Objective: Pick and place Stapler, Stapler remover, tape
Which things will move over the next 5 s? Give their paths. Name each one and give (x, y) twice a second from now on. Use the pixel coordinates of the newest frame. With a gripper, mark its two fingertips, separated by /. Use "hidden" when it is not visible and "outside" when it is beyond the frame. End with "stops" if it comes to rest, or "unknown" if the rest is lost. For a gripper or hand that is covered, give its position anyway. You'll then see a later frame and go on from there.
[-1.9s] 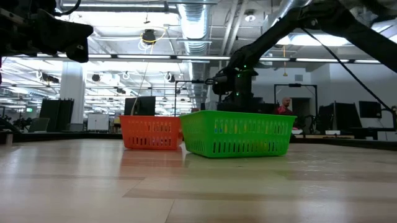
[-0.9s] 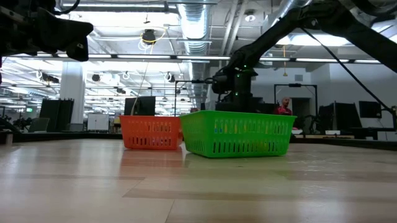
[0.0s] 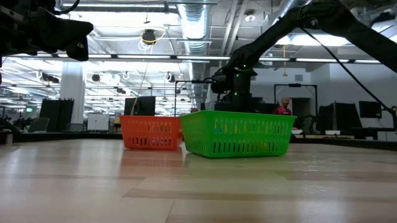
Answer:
blue tape roll: hidden hidden (230, 99) (228, 93) (226, 87) (226, 85) (229, 102) (231, 113) hidden hidden hidden
robot's right gripper: (235, 138)/(237, 139) (233, 127)/(235, 127) (231, 100)/(232, 100) (230, 89)/(232, 89) (229, 85)/(230, 86) (226, 82)/(227, 83) (232, 101)/(232, 102) (230, 112)/(230, 113) (227, 110)/(228, 112) (226, 109)/(230, 113) (233, 110)/(239, 113)

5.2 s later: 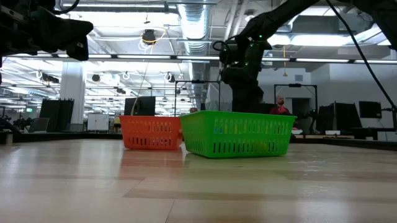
robot's left gripper: (91, 26)/(91, 26) (91, 26)/(91, 26) (91, 26)/(91, 26) (91, 26)/(91, 26) (91, 26)/(91, 26) (92, 29)/(92, 29) (94, 34)/(94, 34) (96, 42)/(96, 42) stops
robot's right gripper: (234, 110)/(240, 114) (231, 110)/(236, 113) (208, 86)/(210, 88) (184, 56)/(185, 58) (178, 40)/(178, 40) (185, 42)/(185, 42) (221, 68)/(221, 68) (274, 81)/(274, 81) (299, 75)/(299, 75) (305, 72)/(305, 72) (316, 78)/(316, 78)

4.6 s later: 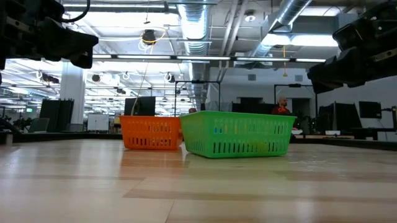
robot's left gripper: (97, 40)/(97, 40) (97, 39)/(97, 39) (97, 39)/(97, 39) (97, 38)/(97, 38) (97, 38)/(97, 38) (97, 38)/(97, 38) (97, 38)/(97, 38) (97, 38)/(97, 38) (96, 36)/(96, 36) (91, 19)/(91, 19) (90, 17)/(90, 16)
robot's right gripper: (307, 75)/(307, 75) (318, 79)/(318, 79) (316, 74)/(316, 74) (317, 63)/(317, 63) (318, 50)/(318, 50) stops

